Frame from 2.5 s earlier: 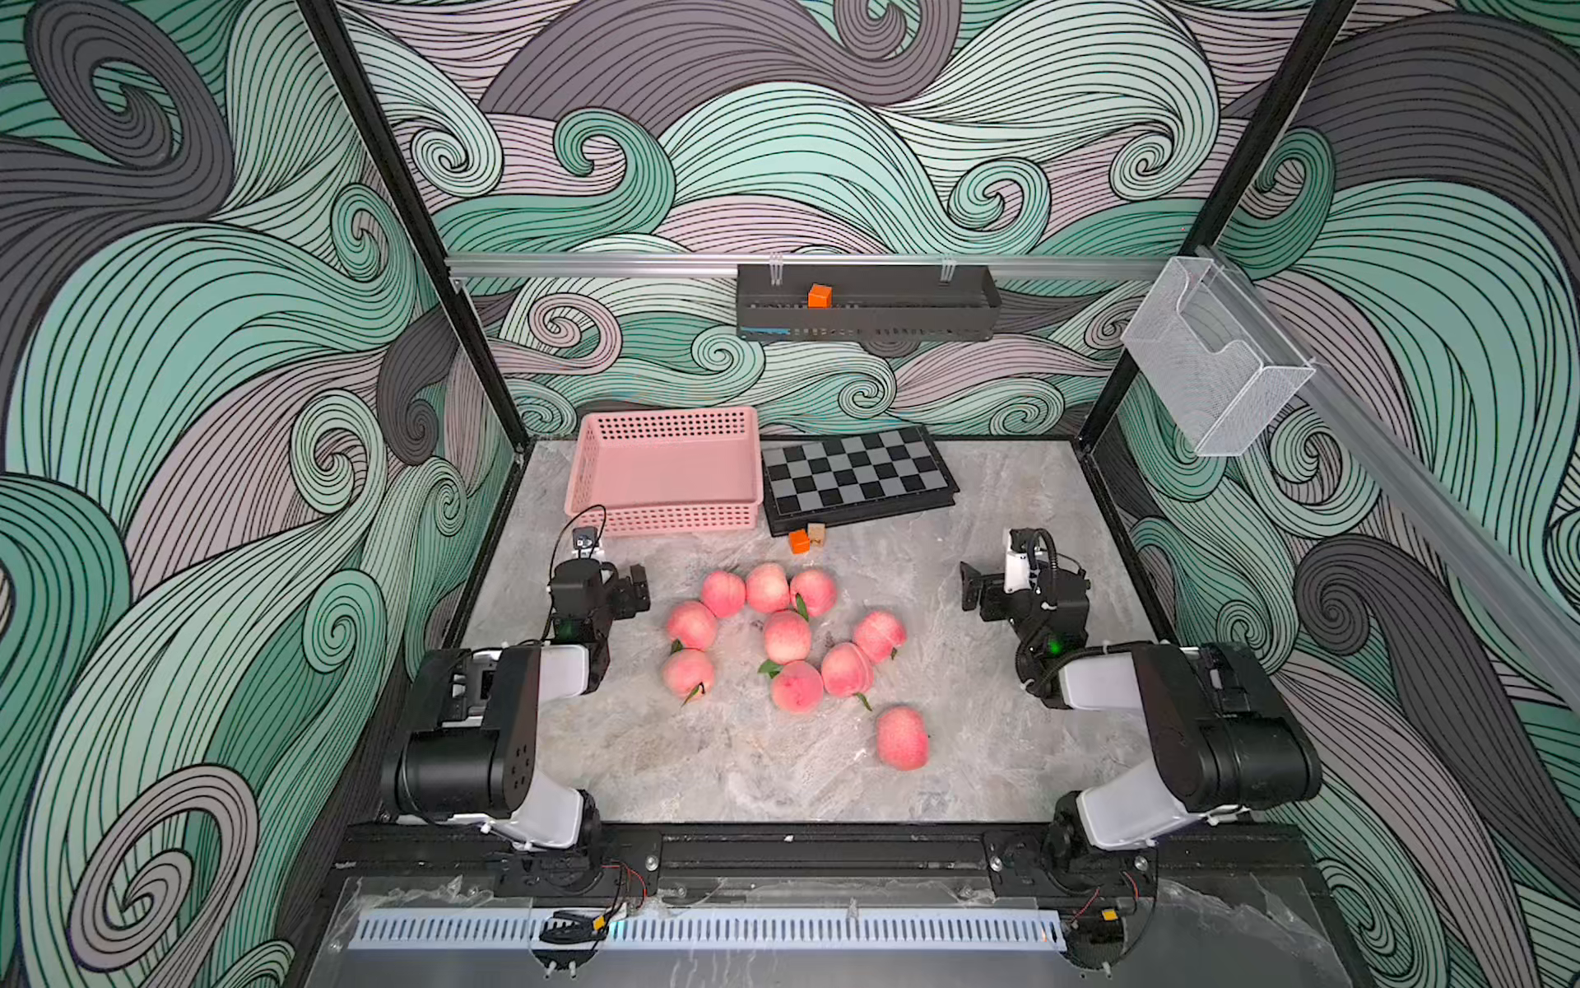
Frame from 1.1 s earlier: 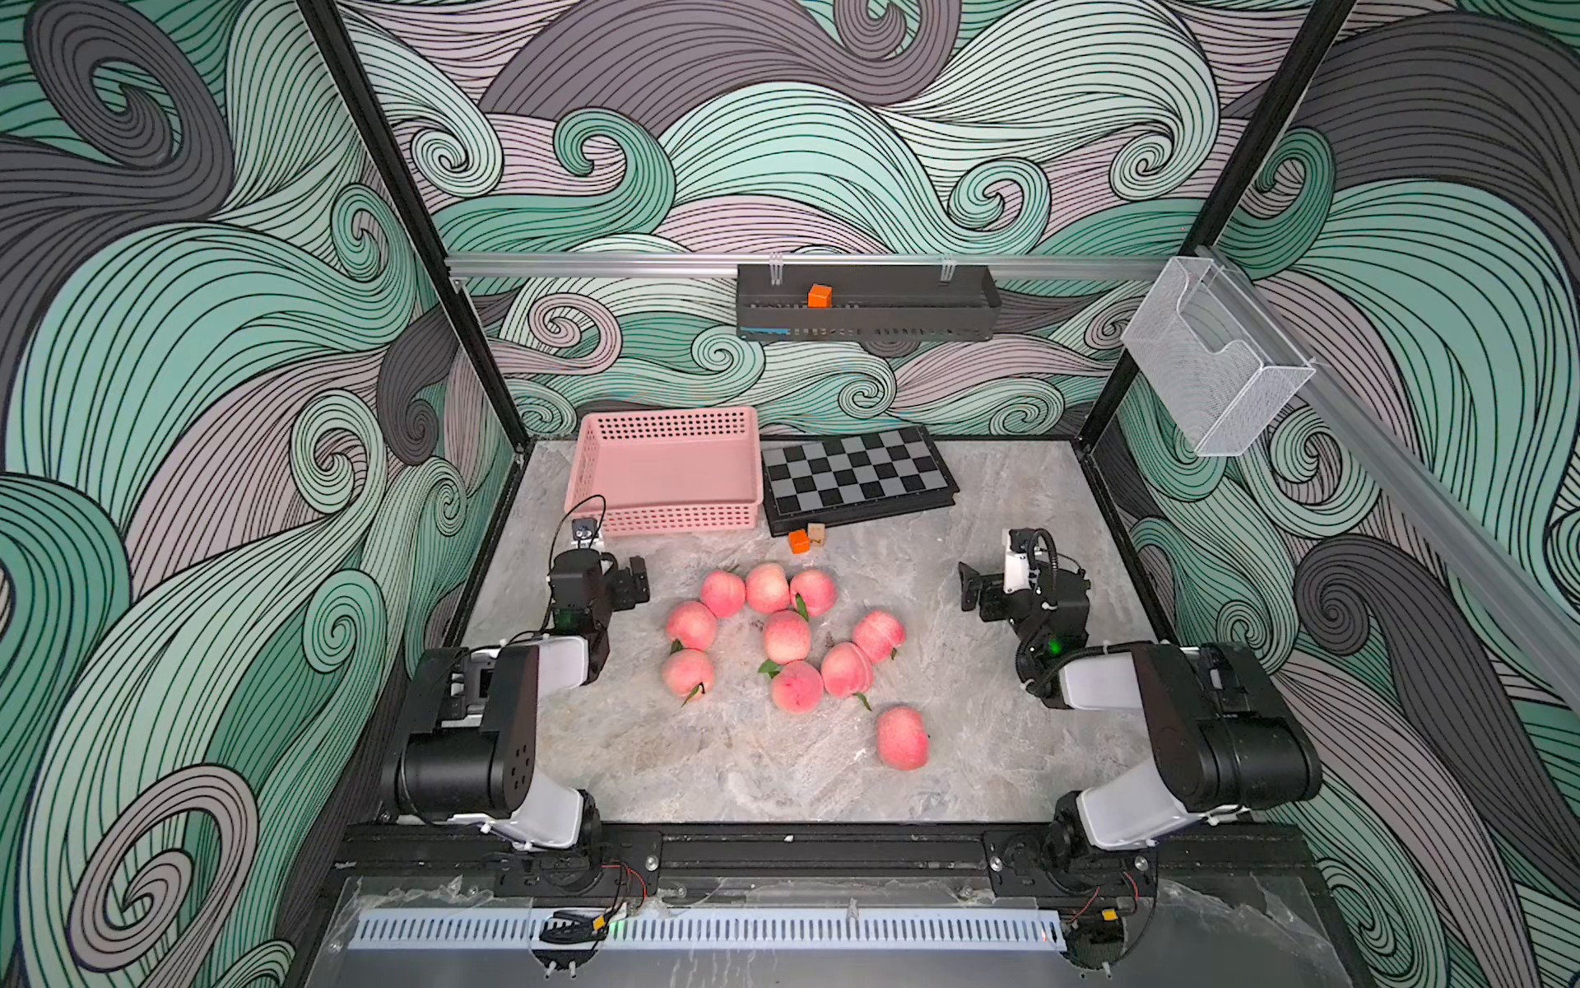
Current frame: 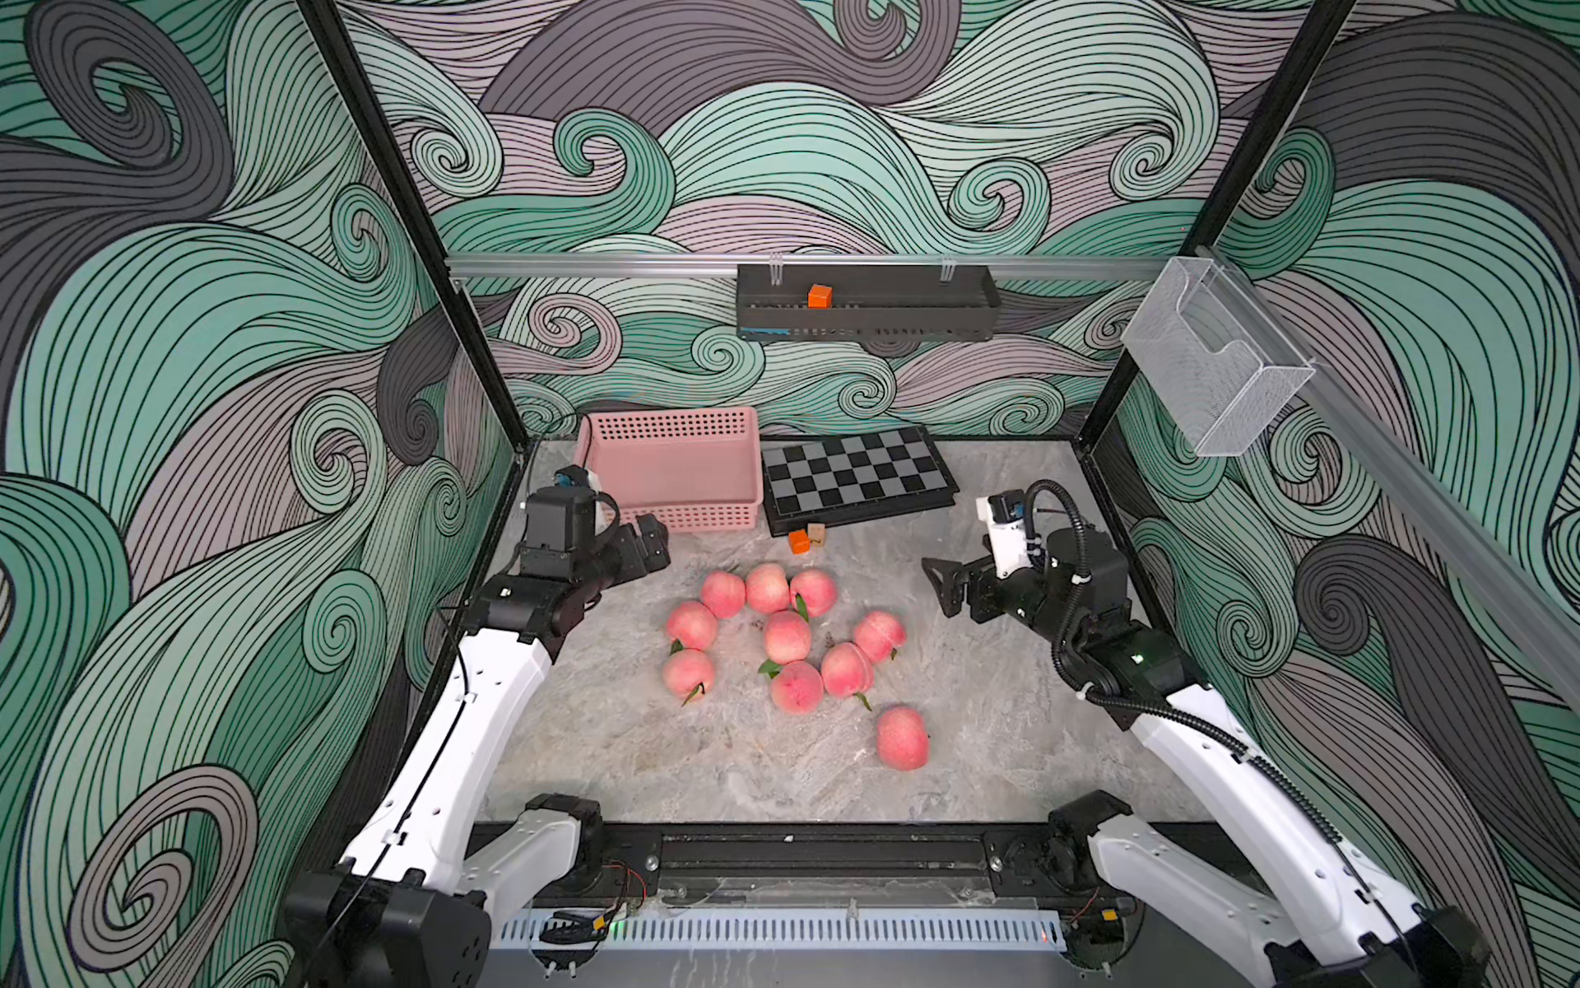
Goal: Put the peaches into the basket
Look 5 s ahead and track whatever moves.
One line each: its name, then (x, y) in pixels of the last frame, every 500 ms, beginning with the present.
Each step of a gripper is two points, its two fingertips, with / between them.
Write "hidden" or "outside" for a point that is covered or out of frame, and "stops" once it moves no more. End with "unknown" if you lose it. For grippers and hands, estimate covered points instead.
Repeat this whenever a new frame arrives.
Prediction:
pink peach: (689, 674) (689, 674) (689, 674) (689, 674) (687, 670) (678, 644) (678, 568) (674, 496) (660, 464) (632, 465) (628, 471)
robot's left gripper: (601, 553)/(663, 531) (633, 655)/(699, 640) (645, 674)/(710, 659) (658, 681)/(719, 669) (669, 682)/(717, 674) (661, 656)/(712, 650) (663, 560)/(715, 557) (647, 494)/(693, 488) (632, 467)/(674, 461) (598, 473)/(638, 464) (594, 476)/(633, 468)
robot's right gripper: (923, 562)/(982, 541) (865, 655)/(911, 613) (842, 690)/(882, 645) (836, 694)/(874, 647) (839, 692)/(877, 644) (846, 685)/(882, 634) (819, 625)/(860, 578) (810, 595)/(856, 554) (819, 581)/(866, 543) (815, 583)/(862, 546) (807, 582)/(853, 547)

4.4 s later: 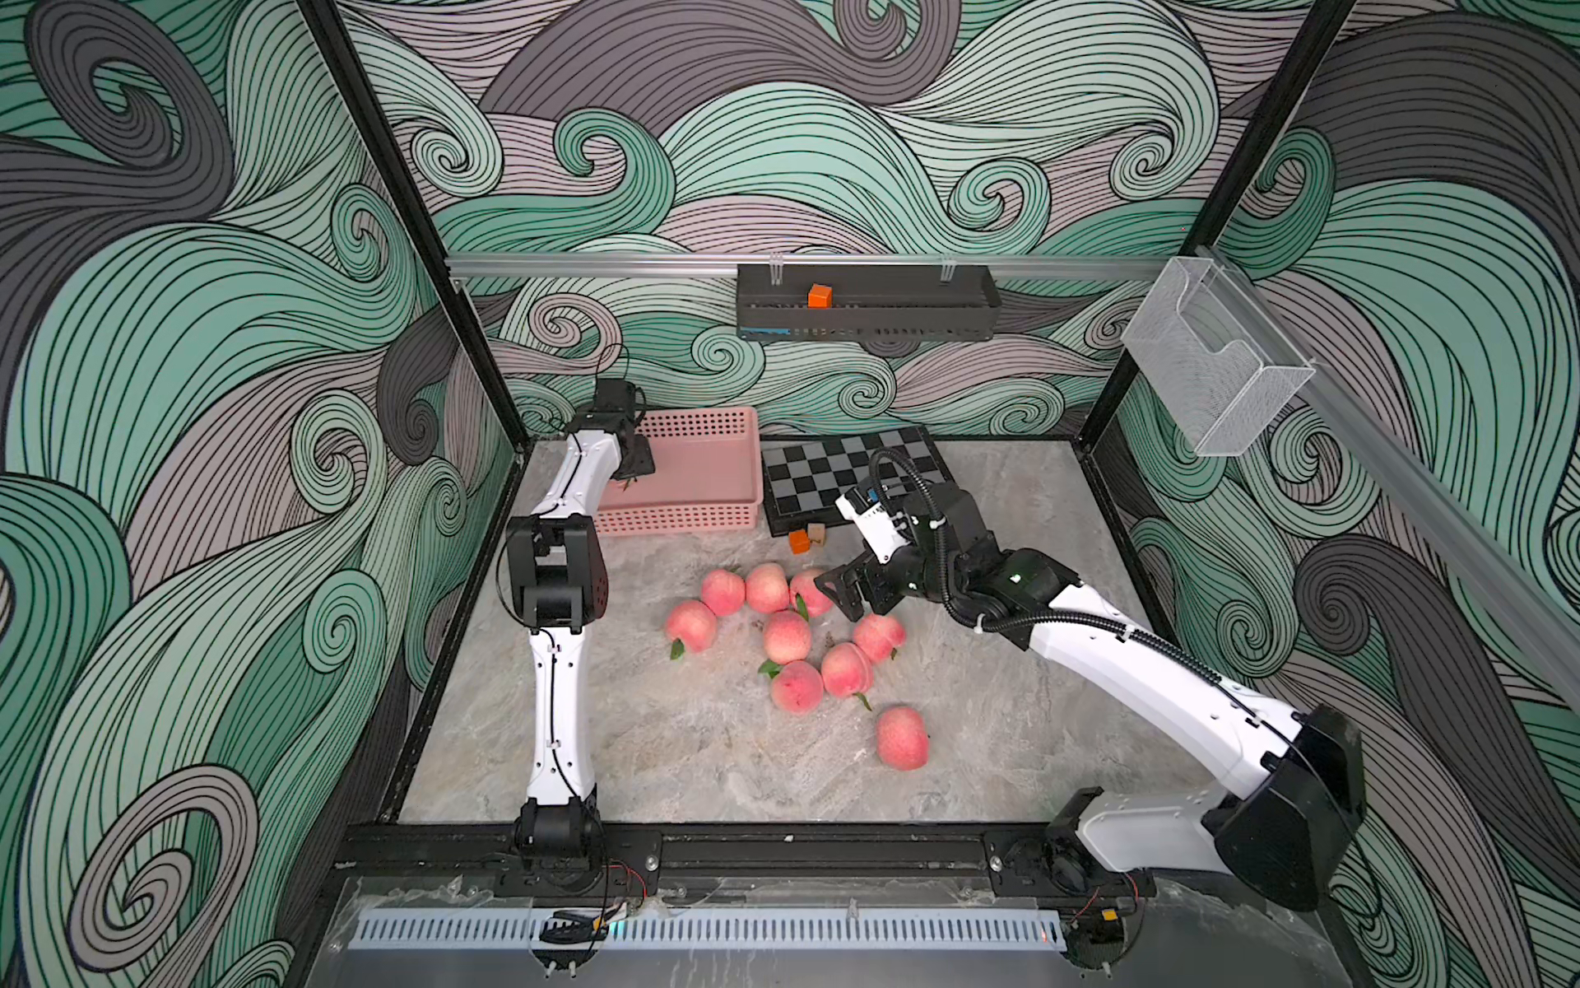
robot's left gripper: (602, 473)/(641, 465) (594, 474)/(633, 466) (592, 488)/(630, 479) (585, 493)/(636, 483) (579, 463)/(635, 451) (609, 476)/(670, 467) (652, 569)/(717, 567) (650, 614)/(715, 611) (650, 614)/(714, 614) (652, 624)/(714, 625) (659, 625)/(715, 625)
robot's right gripper: (817, 582)/(864, 545) (807, 582)/(854, 548) (807, 582)/(854, 548) (812, 575)/(860, 542) (823, 568)/(873, 533) (846, 614)/(896, 574) (868, 678)/(917, 637) (862, 708)/(909, 666) (832, 702)/(876, 658) (817, 686)/(859, 641) (810, 682)/(847, 635)

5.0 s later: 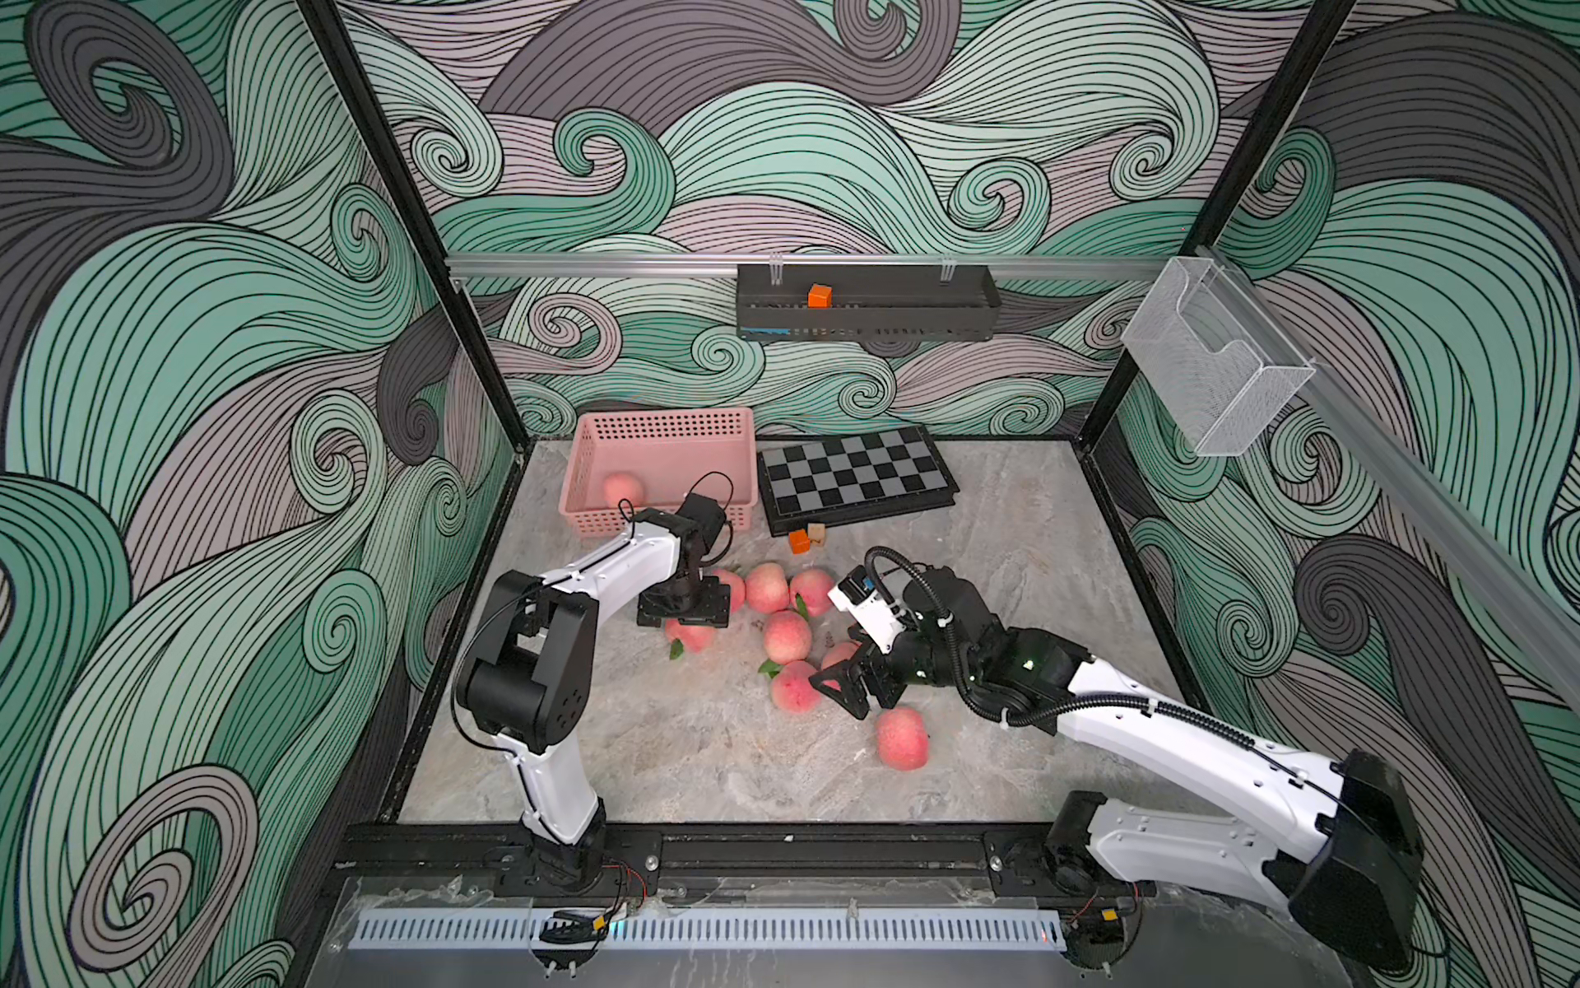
pink peach: (691, 627) (689, 627) (685, 619) (698, 553) (708, 487) (697, 478) (682, 481) (676, 487) stops
robot's left gripper: (659, 624)/(715, 625) (663, 625)/(713, 625) (660, 619)/(710, 618) (663, 540)/(715, 540) (682, 476)/(730, 478) (668, 462)/(713, 460) (654, 478)/(697, 475) (651, 489)/(692, 487) (651, 490)/(692, 488) (648, 489)/(695, 487) (650, 473)/(702, 469)
robot's right gripper: (811, 682)/(849, 635) (811, 676)/(846, 630) (816, 671)/(851, 624) (800, 633)/(836, 584) (790, 613)/(827, 568) (781, 611)/(817, 569) (781, 608)/(818, 567) (786, 603)/(823, 563) (789, 599)/(827, 561) (794, 594)/(832, 557) (817, 607)/(858, 569)

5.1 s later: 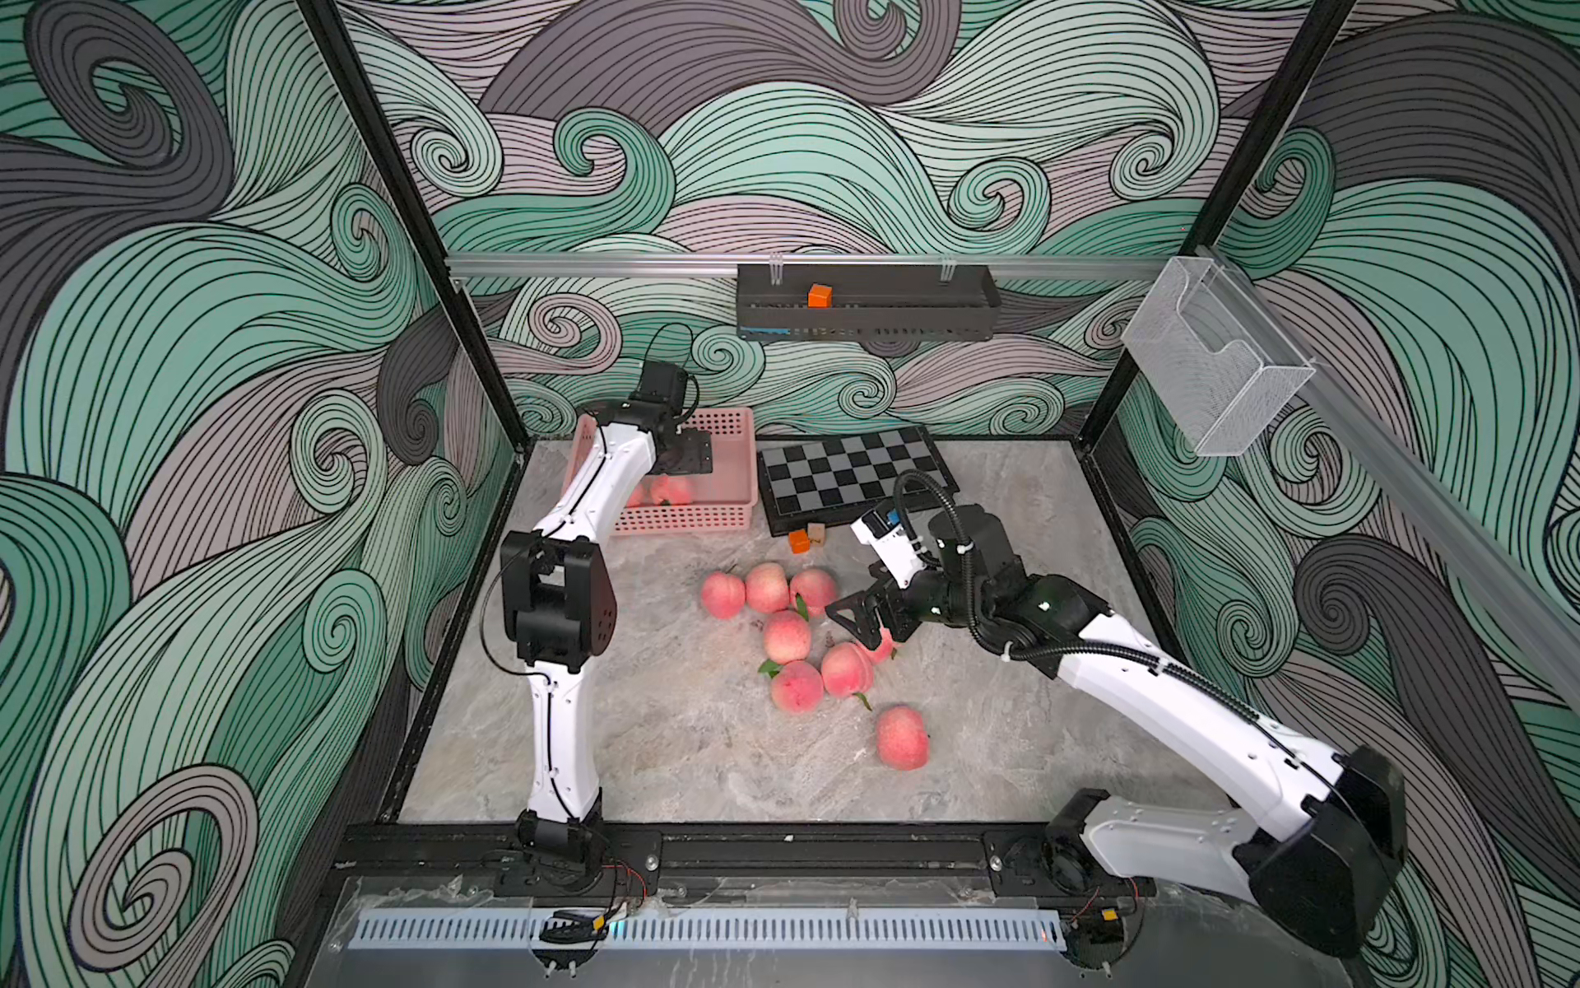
pink peach: (901, 736) (901, 736) (901, 736) (901, 736) (899, 727) (897, 711) (894, 695) (868, 659) (846, 637) (842, 631) (834, 613)
robot's left gripper: (649, 466)/(703, 462) (680, 535)/(739, 536) (708, 601)/(769, 609) (714, 618)/(774, 626) (720, 621)/(778, 626) (723, 618)/(781, 623) (750, 619)/(802, 622) (788, 624)/(833, 622) (812, 632)/(854, 631) (823, 642)/(859, 638) (828, 627)/(856, 625)
robot's right gripper: (828, 611)/(870, 573) (868, 680)/(915, 643) (884, 738)/(936, 706) (883, 748)/(935, 719) (876, 753)/(928, 726) (880, 748)/(920, 727) (877, 725)/(911, 695) (844, 685)/(872, 643) (823, 664)/(850, 618) (817, 658)/(844, 612) (812, 661)/(849, 601)

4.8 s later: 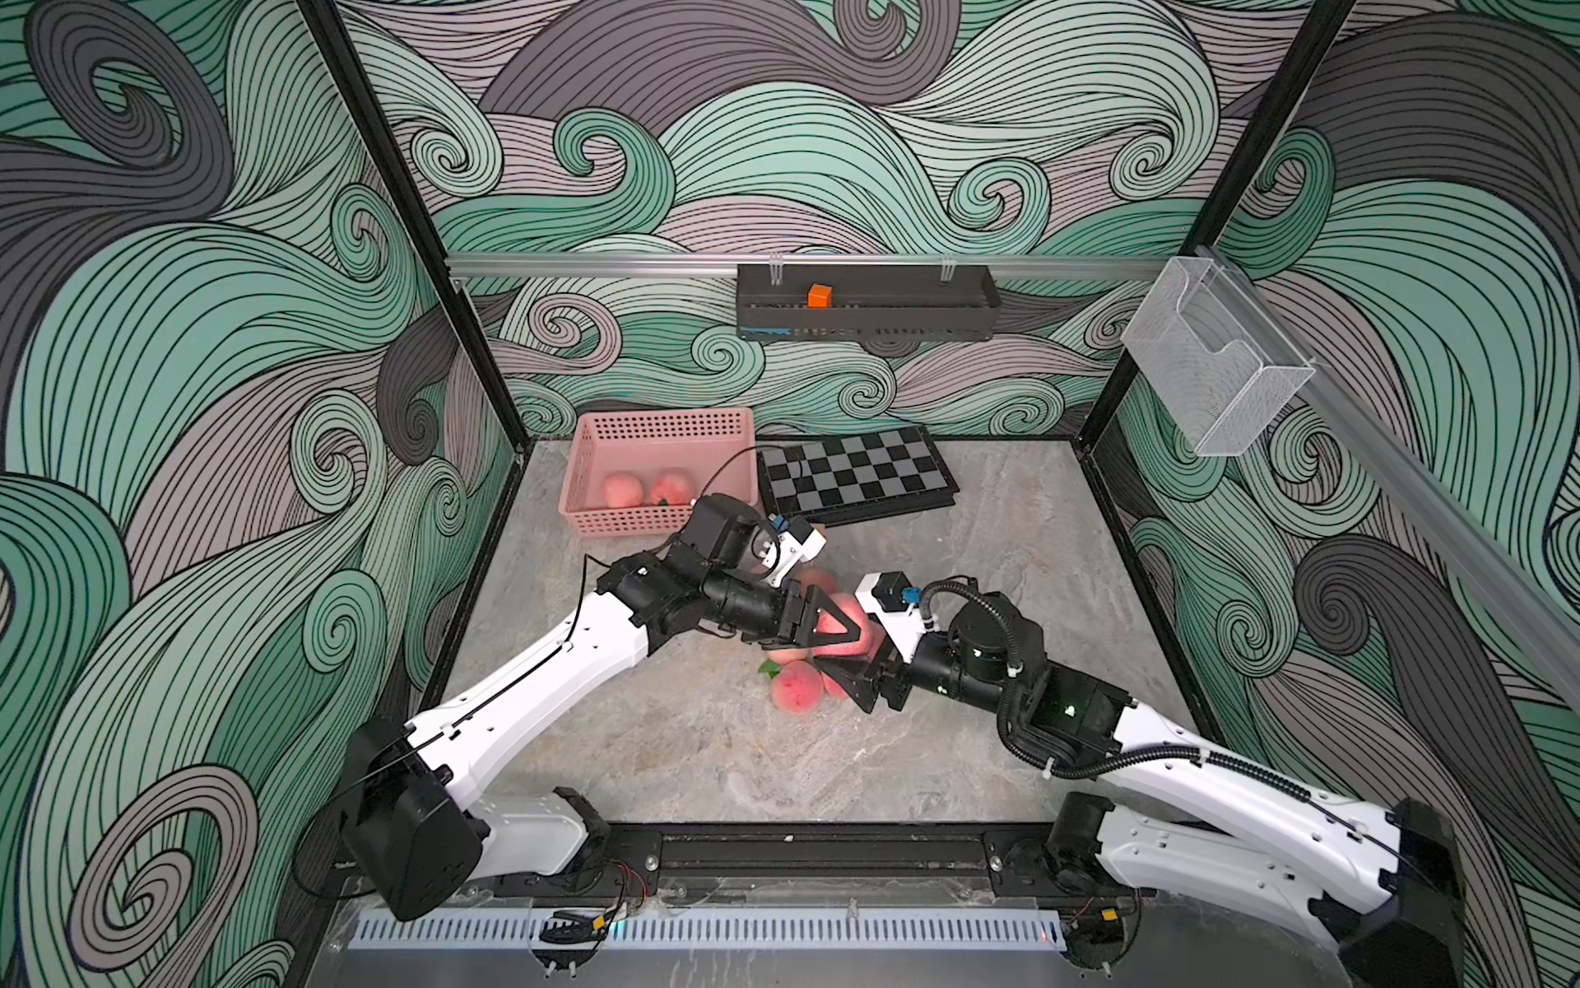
pink peach: (842, 630) (817, 578) (772, 522) (727, 467) hidden hidden hidden (728, 484) (728, 486) (727, 488) hidden
robot's left gripper: (828, 639)/(855, 636) (801, 586)/(834, 585) (735, 516)/(771, 511) (711, 476)/(747, 472) (706, 453)/(741, 453) (707, 466)/(740, 470) (706, 473)/(739, 479) (707, 474)/(739, 479) (706, 481)/(742, 488) (702, 478)/(745, 485) (712, 460)/(762, 471)
robot's right gripper: (814, 661)/(847, 606) (826, 646)/(866, 590) (844, 624)/(888, 579) (828, 593)/(870, 556) (838, 578)/(879, 545) (838, 578)/(879, 546) (841, 579)/(882, 549) (845, 579)/(887, 549) (848, 580)/(889, 550) (854, 578)/(896, 547) (888, 600)/(936, 570)

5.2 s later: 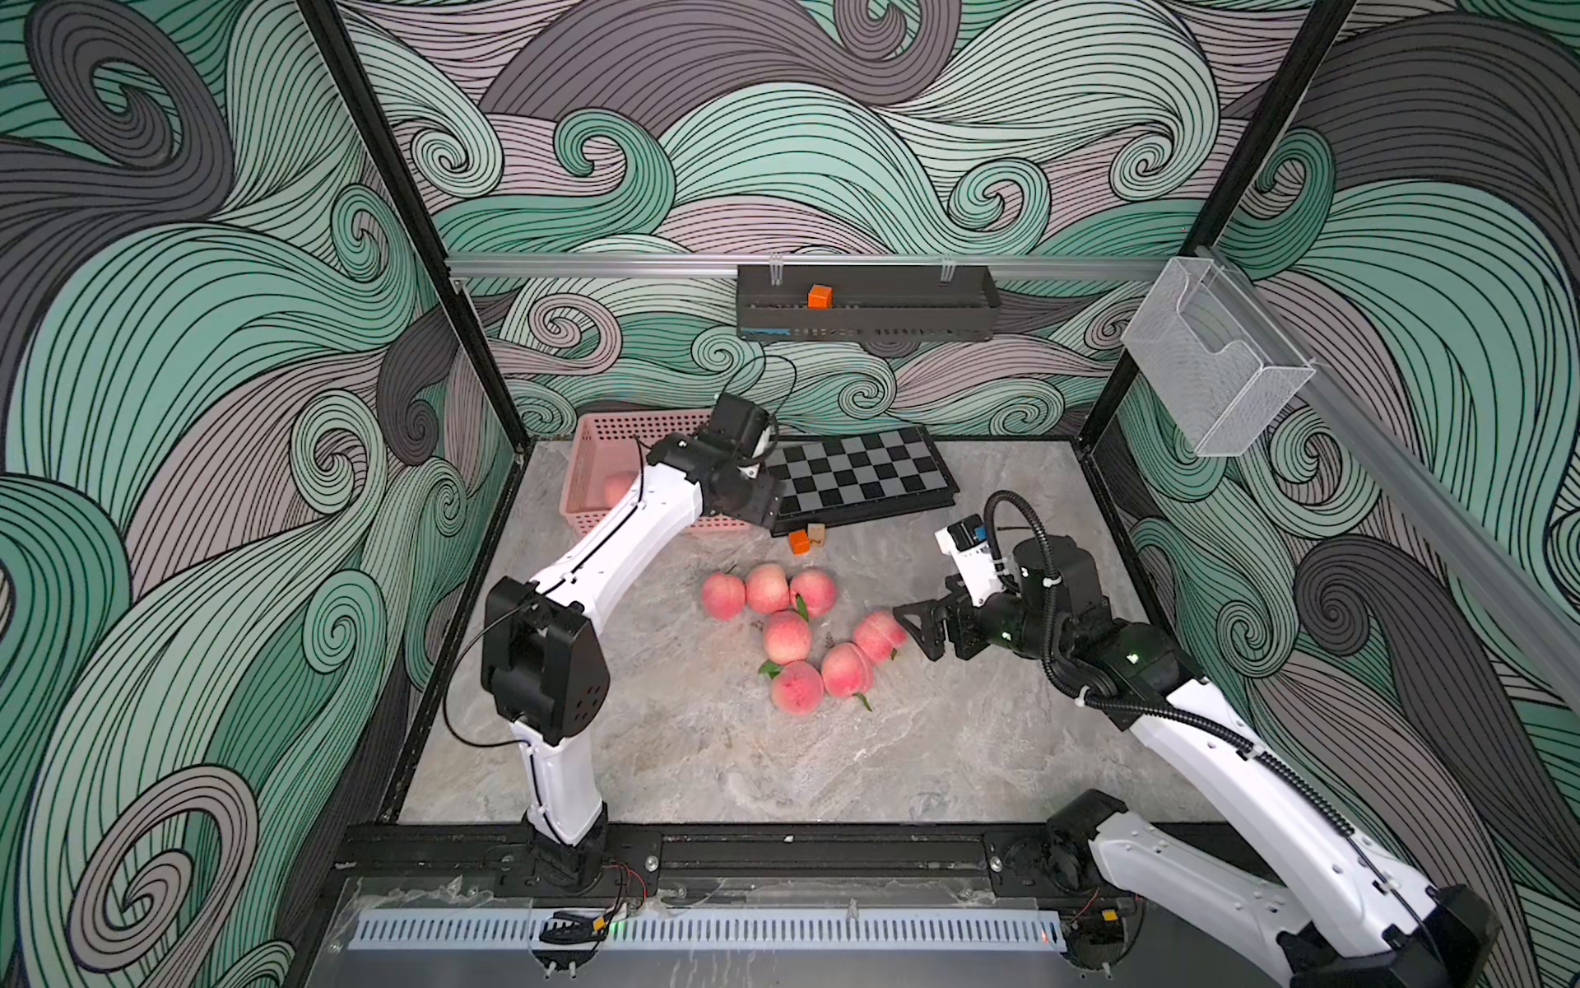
robot's left gripper: (721, 492)/(773, 507) (721, 605)/(774, 622) (737, 617)/(789, 633) (751, 615)/(802, 629) (756, 611)/(807, 624) (759, 609)/(809, 622) (761, 611)/(812, 619) (800, 606)/(846, 608) (820, 618)/(862, 617) (833, 629)/(875, 630) (844, 636)/(876, 638)
robot's right gripper: (894, 612)/(945, 584) (894, 646)/(945, 623) (868, 641)/(916, 622) (856, 639)/(903, 622) (854, 636)/(899, 621) (857, 638)/(895, 626) (861, 635)/(898, 621) (862, 638)/(891, 606) (846, 651)/(868, 608) stops

